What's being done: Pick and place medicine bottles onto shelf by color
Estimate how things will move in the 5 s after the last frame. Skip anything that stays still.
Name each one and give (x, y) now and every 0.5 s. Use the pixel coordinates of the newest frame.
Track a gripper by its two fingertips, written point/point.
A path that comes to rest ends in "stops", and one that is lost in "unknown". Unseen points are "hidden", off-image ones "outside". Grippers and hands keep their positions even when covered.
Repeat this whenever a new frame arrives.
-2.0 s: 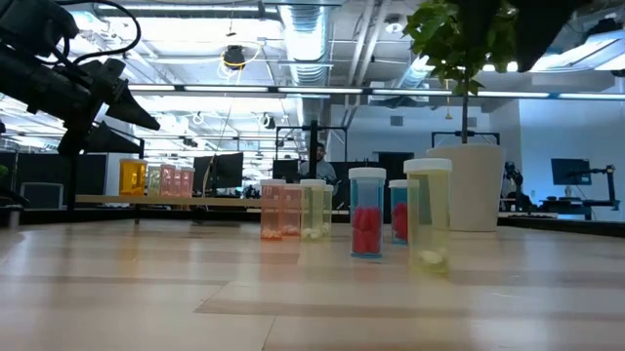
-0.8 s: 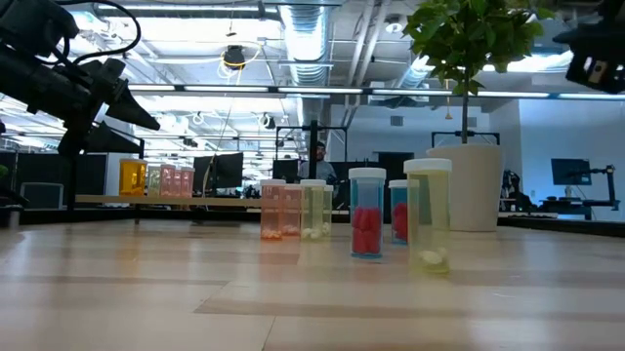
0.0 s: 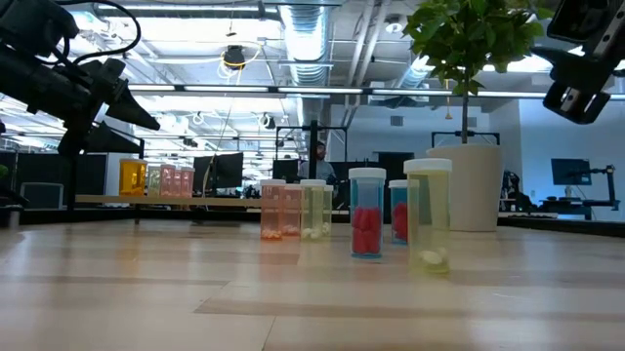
robot's left gripper: (142, 151)/(158, 131) (142, 151)/(158, 131) (142, 151)/(158, 131) (142, 151)/(158, 131) (142, 151)/(158, 131) (142, 151)/(158, 131) (142, 151)/(158, 131) (139, 147)/(158, 129) (151, 144)/(164, 115) (153, 120)/(158, 79) (175, 113)/(190, 74)
robot's right gripper: outside/(538, 46) (556, 6)/(523, 66) (514, 37)/(493, 87) (503, 65)/(493, 113) (508, 107)/(505, 153) (516, 134)/(517, 178) stops

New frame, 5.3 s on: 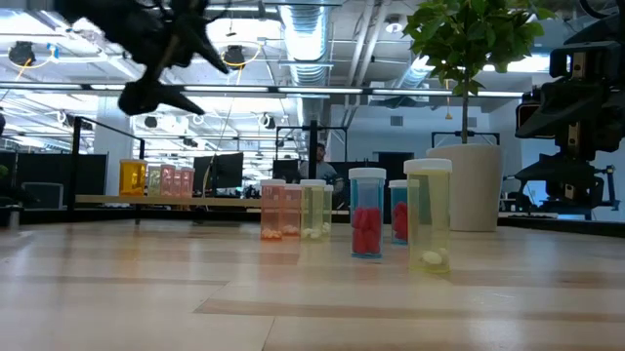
robot's left gripper: (205, 113)/(228, 77) (227, 137)/(266, 117) (250, 164)/(297, 158) (252, 179)/(301, 177) (254, 177)/(299, 178) (265, 192)/(308, 189) (281, 200)/(319, 199) (276, 201)/(312, 201) (277, 201)/(305, 201) (282, 201)/(297, 201) (282, 200)/(295, 200)

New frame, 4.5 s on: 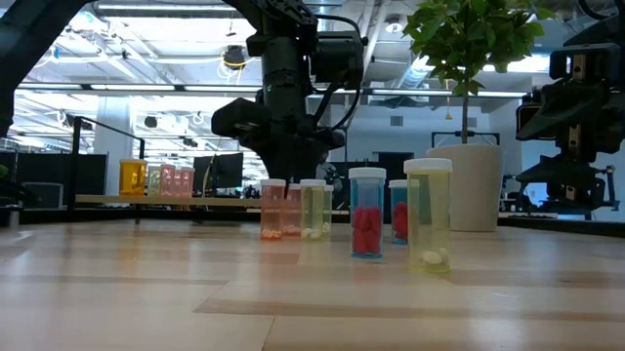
orange pill bottle: (292, 211) (292, 210) (254, 146) (219, 151) (217, 173) (213, 178) (207, 178) (208, 178) (209, 181) stops
robot's left gripper: (282, 201)/(297, 201) (282, 200)/(295, 200) (248, 139)/(261, 140) (213, 142)/(225, 144) (212, 167)/(222, 167) (207, 173)/(217, 172) (201, 172)/(211, 173) (202, 172)/(213, 172) (203, 178)/(214, 178) (201, 177)/(212, 178) (196, 177)/(210, 178)

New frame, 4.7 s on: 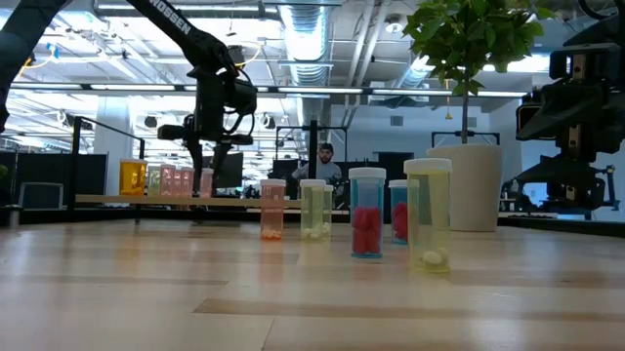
orange pill bottle: (272, 210) (272, 210) (272, 210) (272, 210) (272, 210) (272, 210) (272, 210) (271, 210) (267, 210) (259, 210) (259, 207)
robot's left gripper: (200, 177)/(210, 178) (194, 176)/(212, 177) (199, 169)/(221, 170) (220, 150)/(243, 150) (245, 140)/(273, 139) (252, 123)/(287, 120) (243, 158)/(285, 151) (243, 208)/(285, 206) (239, 209)/(279, 208) (248, 208)/(272, 208) (252, 208)/(270, 208)

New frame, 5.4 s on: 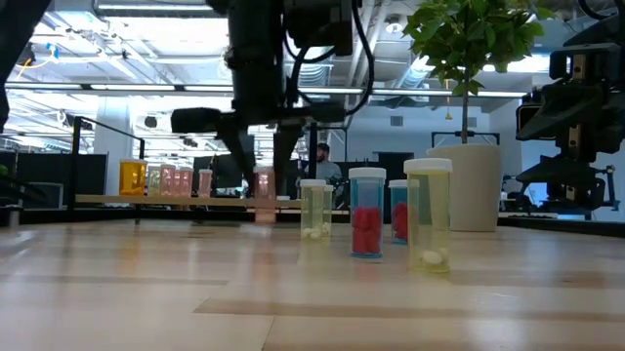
orange pill bottle: (265, 195) (265, 157) (250, 155) (237, 159) (235, 168) (233, 177) (231, 184) stops
robot's left gripper: (258, 195)/(276, 195) (260, 158)/(273, 159) (245, 137)/(256, 139) (234, 163)/(243, 163) (234, 173)/(243, 174) (230, 179)/(239, 180) (226, 183)/(236, 184) (224, 183)/(236, 185) (225, 173)/(244, 175) (237, 143)/(256, 143) (264, 126)/(285, 125)

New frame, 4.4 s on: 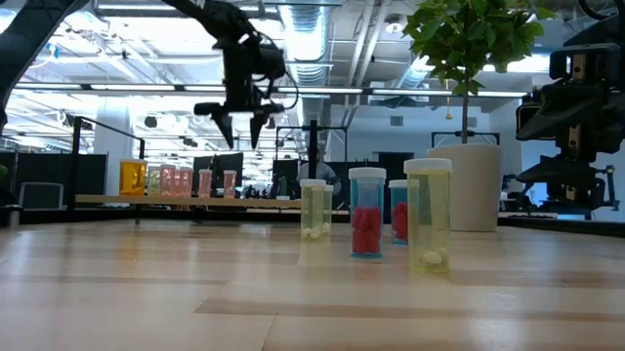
yellow pill bottle: (312, 211) (312, 211) (312, 211) (312, 211) (312, 211) (312, 211) (312, 211) (312, 208) (312, 195) (312, 181) (293, 170)
robot's left gripper: (233, 148)/(252, 149) (259, 129)/(279, 129) (283, 109)/(312, 101) (293, 98)/(327, 86) (292, 150)/(330, 138) (294, 175)/(333, 162) (296, 203)/(343, 190) (293, 216)/(337, 206) (303, 213)/(327, 208) (305, 188)/(323, 184) (278, 138)/(292, 138)

